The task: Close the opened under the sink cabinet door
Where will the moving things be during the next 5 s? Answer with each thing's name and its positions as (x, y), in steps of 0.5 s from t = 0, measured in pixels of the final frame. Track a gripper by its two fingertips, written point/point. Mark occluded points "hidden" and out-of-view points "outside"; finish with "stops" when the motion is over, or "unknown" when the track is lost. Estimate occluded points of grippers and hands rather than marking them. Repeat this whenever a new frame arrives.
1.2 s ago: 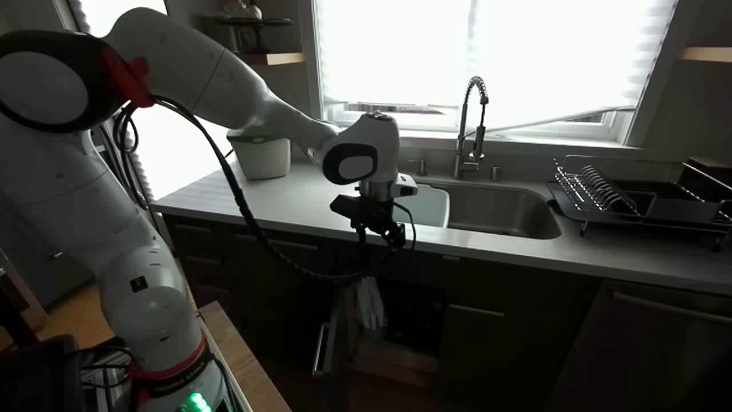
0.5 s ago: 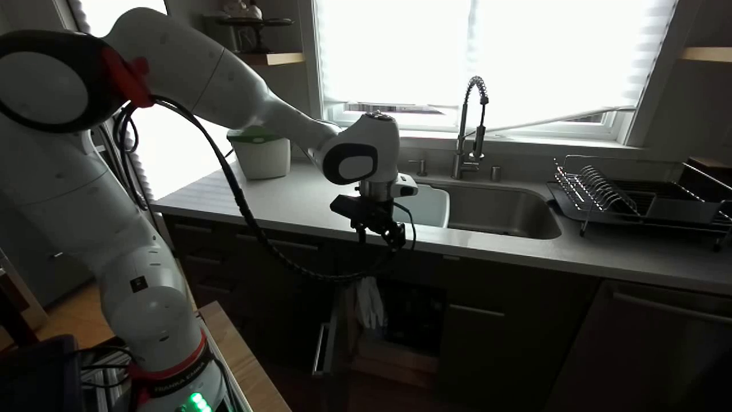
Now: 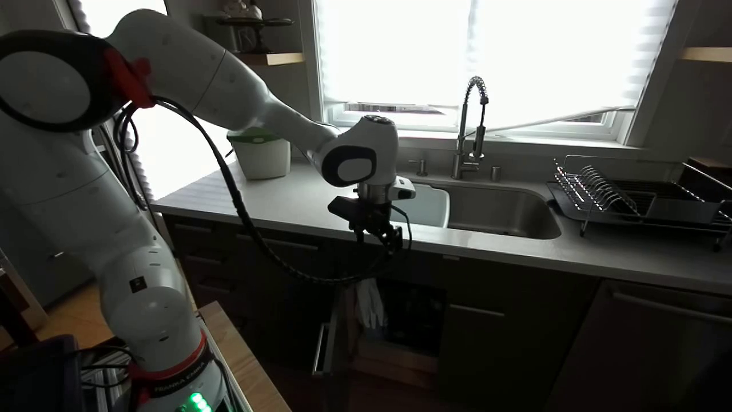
dark cabinet door: (335, 353) (335, 353) (335, 353) (335, 353) (335, 353) (335, 353) (335, 353) (336, 353) (343, 354) (351, 356) (355, 356)
gripper: (388, 259)/(362, 246) (351, 301)/(333, 283) (325, 319)/(316, 300) (328, 316)/(320, 296) (317, 325)/(312, 304) (304, 344)/(304, 321) (307, 355)/(312, 331) (320, 358)/(323, 333) (336, 357)/(336, 332) (349, 353)/(343, 329) (349, 353)/(343, 329)

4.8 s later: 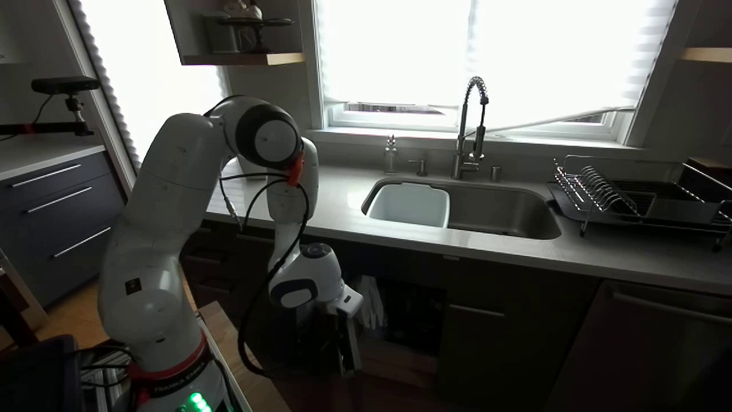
dark cabinet door: (351, 356) (361, 356) (382, 352) (393, 342) (396, 335) stops
gripper: (349, 353)/(343, 329) (359, 350)/(352, 328) (388, 336)/(375, 318) (411, 314)/(392, 303) (417, 302)/(395, 294) (412, 285)/(389, 279) (416, 295)/(394, 285) (400, 312)/(380, 297) (376, 285)/(358, 270) (363, 251)/(344, 237) unknown

